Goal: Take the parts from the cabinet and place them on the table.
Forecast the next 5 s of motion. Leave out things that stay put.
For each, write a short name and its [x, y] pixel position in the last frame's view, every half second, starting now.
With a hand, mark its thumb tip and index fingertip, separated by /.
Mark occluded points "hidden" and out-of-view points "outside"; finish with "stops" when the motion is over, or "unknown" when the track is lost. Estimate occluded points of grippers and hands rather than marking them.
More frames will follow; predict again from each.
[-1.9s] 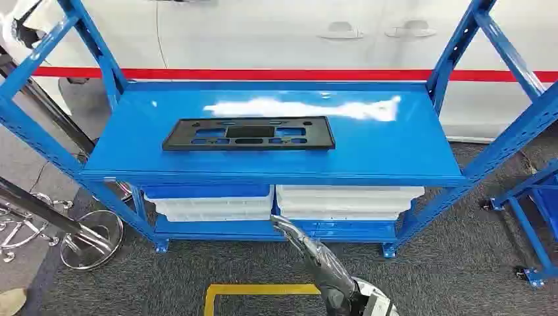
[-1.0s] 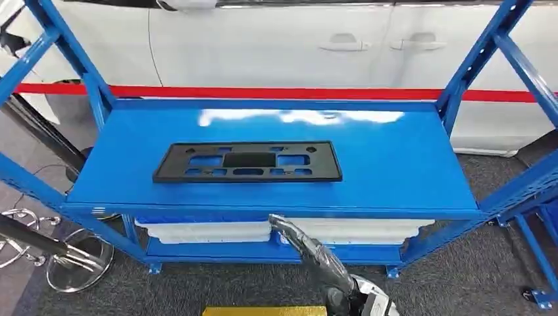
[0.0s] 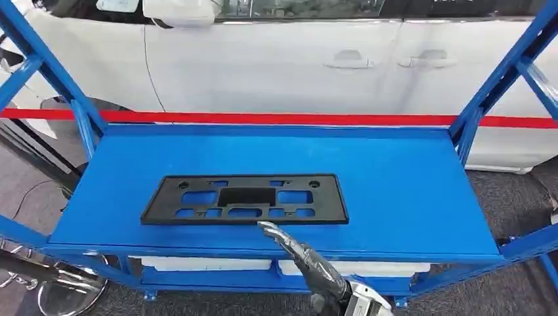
black license plate holder: [247, 199] [243, 201] [235, 201] [243, 200] [236, 198] [237, 194] [241, 190] [245, 185] [254, 163] [263, 140] [348, 153]
right robot hand: [315, 302]/[259, 223] [235, 271]/[229, 194] [252, 237]/[239, 181] [256, 237]/[232, 194] [256, 228]/[227, 194] [253, 219]/[229, 191] [251, 211]/[232, 190] [248, 203]/[235, 188] [269, 199]/[264, 179] [290, 195]/[294, 170] [320, 215]/[347, 194]

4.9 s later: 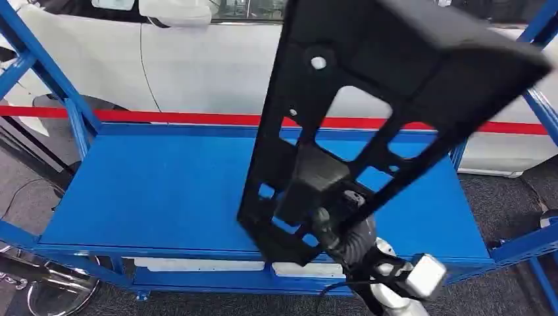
black license plate holder: [356, 127] [318, 258] [229, 294] [201, 307] [196, 307] [201, 308] [203, 310] [205, 310] [264, 289] [288, 270] [301, 266]
right robot hand: [320, 215]/[347, 194] outside [292, 313]/[282, 296] [295, 314]/[282, 305] [295, 314]/[282, 306] [296, 314]/[285, 308] [298, 315]/[287, 311] [298, 315]/[288, 312] stops

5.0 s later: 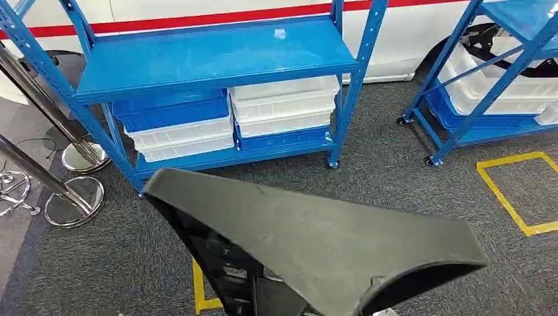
black license plate holder: [301, 266] [279, 281] [245, 292] [208, 299] [198, 305] [192, 303] [185, 302] [179, 301] [181, 300] [181, 297] [183, 293]
right robot hand: [301, 315]/[291, 310] [298, 315]/[288, 306] [295, 313]/[285, 300] [296, 313]/[286, 300] [299, 315]/[289, 308] [296, 314]/[284, 305] [292, 313]/[279, 303] [292, 313]/[279, 303] [293, 313]/[281, 300] [293, 311]/[281, 295] [294, 311]/[283, 292]

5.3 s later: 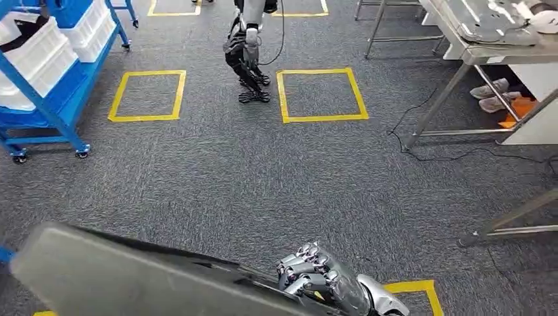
black license plate holder: [187, 292] [186, 291] [184, 290] [183, 290] [181, 289] [184, 286] [201, 282] [235, 278] [270, 274] [282, 271] [264, 274]
right robot hand: [296, 312]/[286, 292] [296, 311]/[285, 292] [296, 310]/[285, 291] [295, 309]/[284, 290] [295, 308]/[282, 289] [295, 308]/[283, 289] [298, 307]/[286, 287] [303, 305]/[291, 284] [308, 302]/[296, 281] [311, 300]/[300, 279] [313, 298]/[302, 277]

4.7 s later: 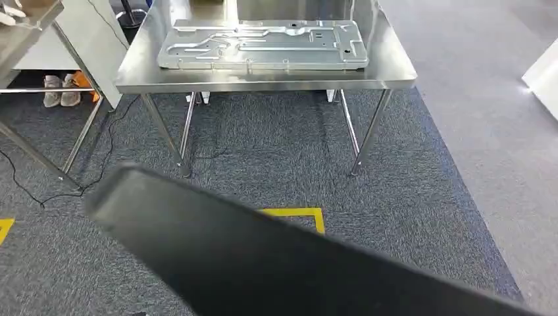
black license plate holder: [281, 271] [253, 277] [258, 272] [263, 268] [264, 267] [242, 271] [283, 260] [283, 260] [289, 258] [295, 255] [301, 253]
right robot hand: [312, 299]/[301, 278] [314, 298]/[303, 277] [312, 295]/[301, 274] [311, 292]/[300, 271] [309, 292]/[298, 270] [310, 292]/[298, 271] [310, 292]/[298, 271] [310, 292]/[298, 271] [316, 287]/[306, 265] [323, 283]/[313, 260] [330, 279]/[321, 254]

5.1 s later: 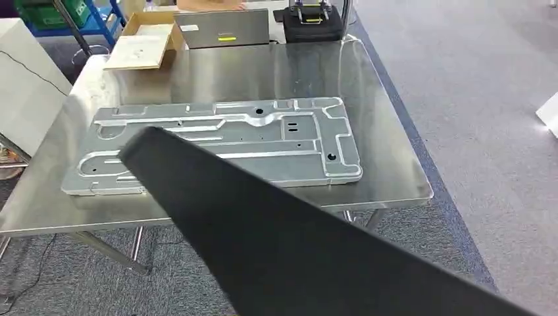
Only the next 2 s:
black license plate holder: [310, 246] [382, 114] [376, 70] [324, 98] [275, 133]
right robot hand: [340, 271]/[336, 243] [362, 200]/[388, 172] [391, 131]/[404, 106] [362, 123]/[355, 102] [314, 147]/[302, 129]

